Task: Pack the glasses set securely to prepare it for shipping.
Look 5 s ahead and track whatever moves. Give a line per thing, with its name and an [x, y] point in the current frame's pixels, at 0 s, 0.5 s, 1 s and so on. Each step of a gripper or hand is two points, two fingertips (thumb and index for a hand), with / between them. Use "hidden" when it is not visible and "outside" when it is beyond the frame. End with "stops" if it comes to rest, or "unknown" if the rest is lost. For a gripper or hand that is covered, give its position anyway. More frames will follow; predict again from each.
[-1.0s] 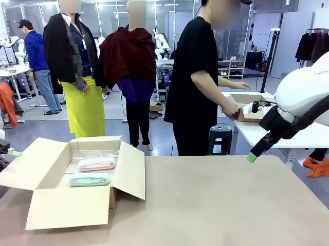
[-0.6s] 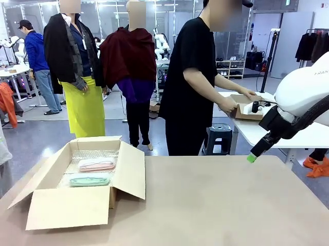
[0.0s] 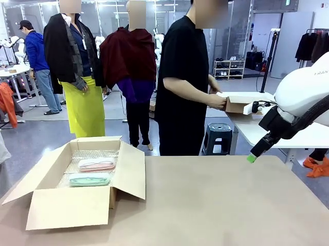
empty cardboard box lined with bubble wrap: [243, 104] [235, 94] [211, 94] [186, 95] [174, 124] [164, 161] [164, 171] [168, 174] [170, 176] stops
hand on the left: [227, 99]/[225, 105] [208, 92]/[209, 96] [171, 93]/[169, 103] [133, 94]/[130, 110] [129, 105]/[125, 115] [133, 118]/[128, 120] [133, 123]/[128, 122] [135, 127]/[130, 127] [138, 131]/[133, 132] [139, 133]/[137, 136] [181, 146]/[177, 152]
hand on the right: [216, 93]/[222, 93] outside outside outside outside [189, 157]/[198, 164] [188, 153]/[198, 164] [193, 150]/[200, 163] [202, 144]/[205, 155] [215, 133]/[213, 138] [215, 132]/[214, 136]
robot's left gripper: outside outside [0, 111]/outside [27, 75]/[26, 73] [54, 105]/[54, 92] stops

